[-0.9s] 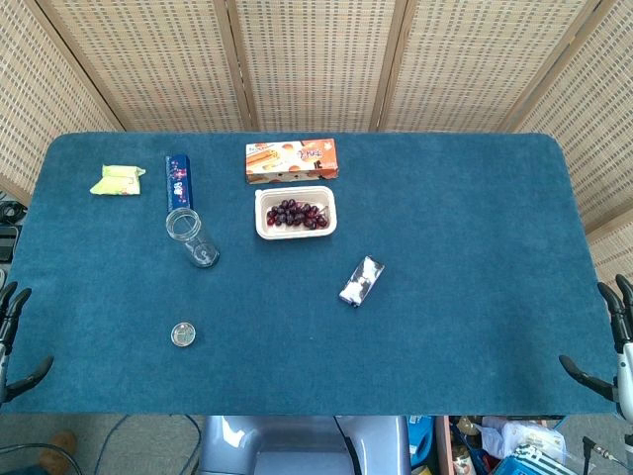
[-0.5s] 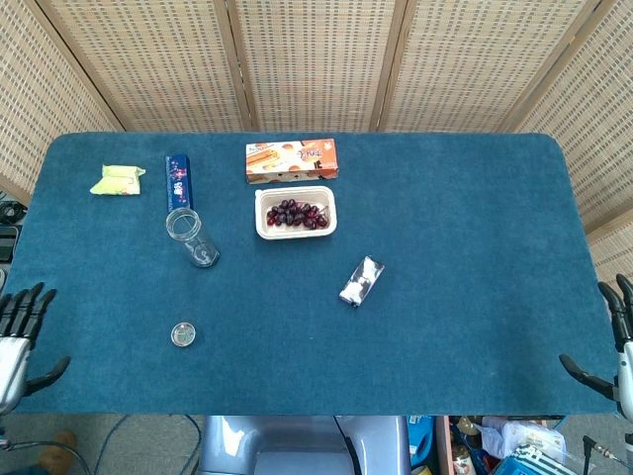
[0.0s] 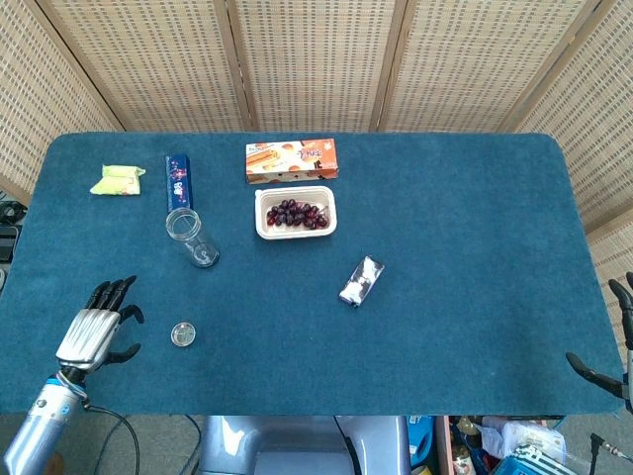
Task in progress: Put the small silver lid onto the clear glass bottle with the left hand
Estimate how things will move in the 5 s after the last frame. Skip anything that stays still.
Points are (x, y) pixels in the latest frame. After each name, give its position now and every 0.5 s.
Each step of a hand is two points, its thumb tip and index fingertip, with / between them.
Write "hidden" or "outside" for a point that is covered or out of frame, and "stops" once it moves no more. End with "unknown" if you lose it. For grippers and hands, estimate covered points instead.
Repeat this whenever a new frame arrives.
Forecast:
small silver lid: (183, 334) (183, 334) (183, 334) (183, 334) (180, 330) (161, 289) (164, 234) (177, 221) (180, 221) stops
left robot hand: (139, 345)/(141, 322) (174, 342)/(177, 325) (180, 336)/(183, 327) (181, 336)/(183, 331) (178, 331)/(179, 326) (157, 290)/(158, 285) (159, 234)/(161, 229) (174, 218)/(176, 213) (176, 218)/(178, 208) (172, 221)/(173, 180) (151, 229)/(152, 175)
right robot hand: (567, 354)/(610, 281) (567, 352)/(608, 280) (567, 352)/(609, 279) (569, 352)/(611, 279) (569, 351)/(611, 278) (565, 352)/(605, 280) (573, 348)/(618, 276) (580, 347)/(627, 274) (584, 346)/(631, 274) (583, 347)/(631, 274) (580, 348)/(626, 275)

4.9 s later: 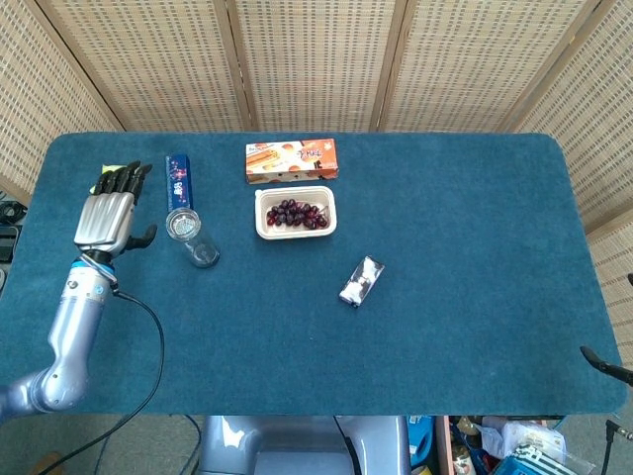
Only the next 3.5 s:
left robot hand: (154, 226)/(150, 166) (137, 240)/(158, 209) (151, 240)/(170, 216) (163, 240)/(182, 217) (164, 241)/(181, 219) (163, 239)/(178, 216) (151, 230)/(170, 208) (88, 281)/(72, 218)
right robot hand: (582, 347)/(629, 275) (573, 349)/(616, 276) (575, 347)/(619, 275) (576, 347)/(621, 275) (576, 347)/(622, 275) (577, 346)/(623, 275) (576, 347)/(622, 275) (572, 349)/(615, 276)

